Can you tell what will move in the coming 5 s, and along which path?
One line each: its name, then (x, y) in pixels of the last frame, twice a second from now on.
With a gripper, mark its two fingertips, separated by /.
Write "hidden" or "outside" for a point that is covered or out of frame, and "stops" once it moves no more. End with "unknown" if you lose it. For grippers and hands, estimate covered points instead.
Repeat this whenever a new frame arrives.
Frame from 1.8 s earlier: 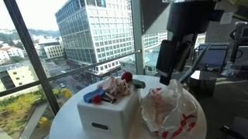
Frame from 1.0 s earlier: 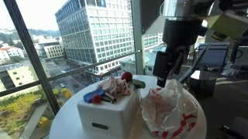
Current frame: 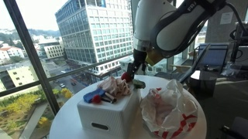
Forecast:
red and green plush vegetable: (133, 80) (133, 80) (132, 80) (132, 80) (134, 81) (143, 82) (152, 83) (157, 91) (162, 100) (166, 109) (166, 109)
gripper: (143, 71)/(132, 78) (140, 80)/(131, 88) (140, 81)/(131, 89) (135, 83)/(129, 86) (131, 86)/(130, 87) (129, 79)/(128, 79) (152, 72)/(150, 73) (166, 87)/(164, 88) (168, 99)/(164, 101) (168, 88)/(157, 95) (139, 71)/(125, 76)

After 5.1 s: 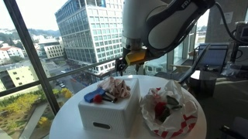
pink cloth: (115, 87) (114, 88) (113, 89) (112, 80) (133, 67) (156, 78) (172, 94) (178, 99) (172, 98) (166, 99) (165, 102)
gripper: (136, 71)/(122, 75) (122, 81)/(108, 82) (115, 90)/(106, 92) (109, 76)/(106, 77) (129, 56)/(126, 57) (151, 65)/(147, 66) (169, 85)/(165, 87) (175, 90)/(172, 91) (171, 87)/(169, 89) (157, 94)/(155, 96) (160, 101)/(158, 103)

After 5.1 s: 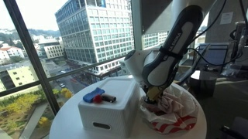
pink cloth: (165, 103) (164, 105) (163, 105) (162, 105) (162, 105) (162, 106) (162, 108) (166, 109) (170, 111) (173, 111) (174, 108)
white and red plastic bag: (169, 110) (169, 110) (169, 110) (169, 110) (169, 110) (169, 110) (169, 111) (172, 113) (175, 114) (178, 114) (182, 108)
gripper: (161, 102)/(159, 104) (159, 102)/(153, 107) (167, 87)/(153, 95) (185, 87)/(169, 95) (188, 84)/(172, 91) (183, 89)/(167, 95) (182, 92)/(168, 98) (181, 96)/(172, 100) (176, 100)/(175, 101) (194, 97)/(193, 98) (200, 79)/(199, 80)

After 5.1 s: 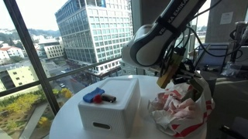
red and green plush vegetable: (190, 97) (191, 104) (198, 112) (198, 112) (198, 112) (198, 112) (198, 112) (195, 112) (186, 112) (175, 114) (174, 114)
pink cloth: (174, 108) (179, 112) (182, 115) (182, 115) (182, 115) (183, 115) (183, 115) (180, 114) (170, 110) (163, 113) (163, 114)
white and red plastic bag: (182, 107) (183, 111) (184, 114) (184, 114) (184, 114) (185, 114) (186, 114) (184, 114) (178, 112) (174, 112) (173, 112)
gripper: (199, 77)/(198, 78) (196, 80)/(192, 85) (186, 81)/(176, 92) (165, 89)/(150, 96) (156, 105)/(140, 108) (164, 113)/(149, 116) (157, 114)/(152, 115) (151, 116)/(149, 116) (141, 96)/(139, 95) (137, 86)/(135, 85) (135, 87)/(126, 86)

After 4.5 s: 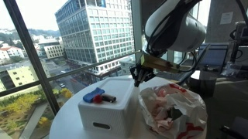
black and silver utensil: (105, 98) (105, 98) (105, 98) (105, 98) (105, 98) (110, 97) (134, 93) (155, 103) (161, 112) (158, 115) (157, 115)
blue sponge: (93, 95) (93, 95) (93, 95) (93, 95) (93, 95) (97, 95) (118, 95) (129, 95) (130, 96) stops
red toy strawberry: (98, 99) (98, 99) (98, 99) (98, 99) (98, 99) (99, 99) (103, 99) stops
gripper: (137, 86)/(135, 86) (134, 86)/(125, 86) (127, 83)/(112, 86) (117, 93)/(103, 99) (113, 98)/(107, 103) (115, 95)/(112, 98) (143, 87)/(139, 90) (164, 92)/(159, 95) (163, 94)/(158, 97) (160, 82)/(146, 88) (140, 83)/(126, 89)

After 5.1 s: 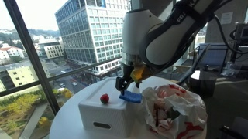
blue sponge: (131, 97) (131, 97) (131, 96) (132, 95) (135, 92) (145, 92) (158, 97) (161, 102) (159, 105) (158, 107) (157, 108)
gripper: (137, 87)/(123, 94) (135, 90)/(126, 100) (138, 91)/(132, 102) (139, 93)/(135, 104) (136, 96)/(134, 100) (150, 94)/(149, 96) (169, 104)/(168, 105) (163, 103)/(158, 107) (157, 89)/(146, 97) (129, 81)/(113, 87) (117, 91)/(101, 93)

